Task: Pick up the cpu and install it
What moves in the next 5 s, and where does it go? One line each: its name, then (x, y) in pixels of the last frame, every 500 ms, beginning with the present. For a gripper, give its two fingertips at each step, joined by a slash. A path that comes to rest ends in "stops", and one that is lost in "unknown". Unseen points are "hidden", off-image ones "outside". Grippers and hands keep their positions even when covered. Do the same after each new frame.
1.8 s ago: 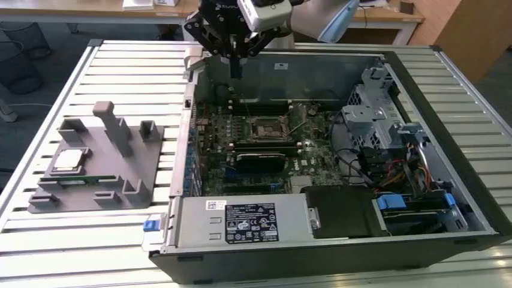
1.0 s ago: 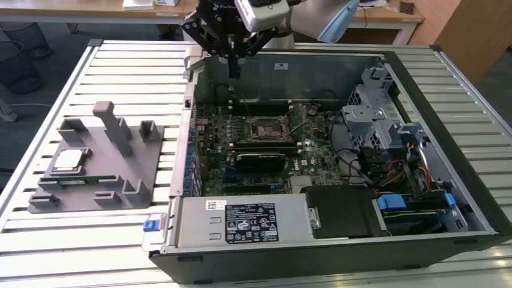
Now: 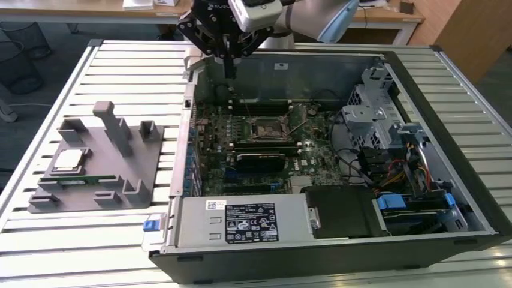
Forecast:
gripper: (231, 83)/(231, 83) (229, 83)/(229, 83) (227, 83)/(227, 83) (226, 83)/(226, 83) (224, 83)/(224, 83) (223, 83)/(223, 83) (222, 83)/(222, 83) (221, 83)/(220, 83) stops

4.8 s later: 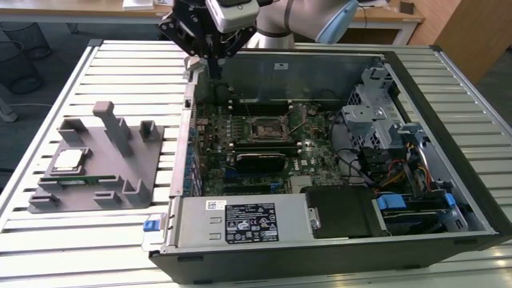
gripper: (217, 84)/(217, 84) (216, 84)/(215, 84) (214, 84)/(214, 84) (213, 84)/(213, 84) (212, 84)/(212, 84) (210, 84)/(210, 84) (208, 85)/(208, 85) (206, 85)/(206, 85) (204, 85)/(204, 85) stops

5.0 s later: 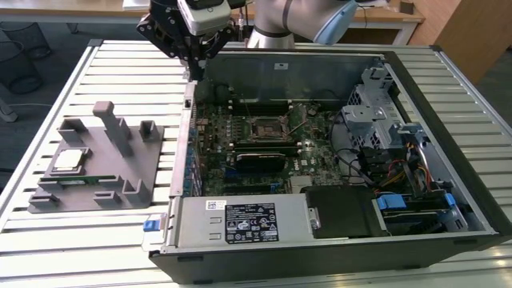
gripper: (200, 85)/(200, 85) (198, 86)/(198, 86) (196, 86)/(195, 86) (194, 86)/(193, 86) (192, 86)/(191, 86) (190, 86)/(189, 86) (187, 86)/(187, 86) (185, 87)/(185, 87) (183, 87)/(183, 87) stops

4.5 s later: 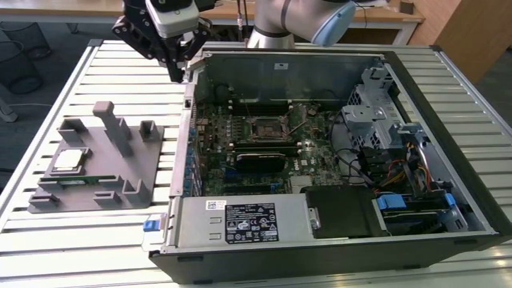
gripper: (181, 87)/(181, 87) (179, 87)/(179, 87) (177, 87)/(177, 87) (175, 88)/(175, 88) (173, 88)/(173, 88) (170, 88)/(169, 88) (164, 88)/(164, 88) (156, 89)/(156, 89) (147, 89)/(147, 89) (140, 90)/(140, 90) (133, 90)/(132, 90)

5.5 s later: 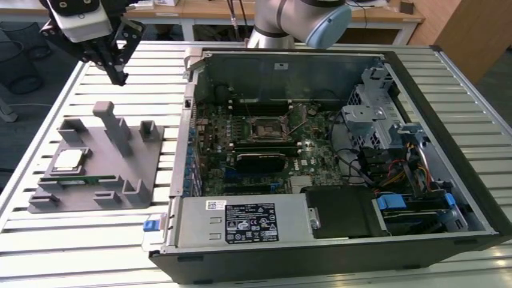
gripper: (126, 91)/(126, 91) (120, 91)/(120, 91) (116, 91)/(116, 91) (113, 91)/(112, 91) (110, 92)/(110, 92) (107, 92)/(107, 92) (105, 92)/(104, 92) (102, 92)/(102, 92) (99, 92)/(99, 92) (97, 92)/(96, 92) (94, 92)/(94, 92)

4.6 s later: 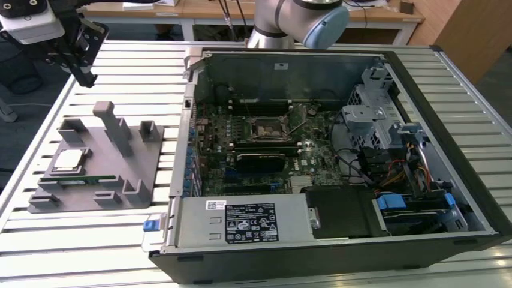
gripper: (96, 92)/(96, 92) (94, 93)/(94, 92) (91, 93)/(91, 93) (89, 93)/(89, 93) (87, 93)/(86, 93) (84, 93)/(84, 93) (82, 93)/(81, 93) (79, 93)/(79, 93) (77, 94)/(77, 94) (74, 94)/(74, 94) (70, 94)/(70, 94)

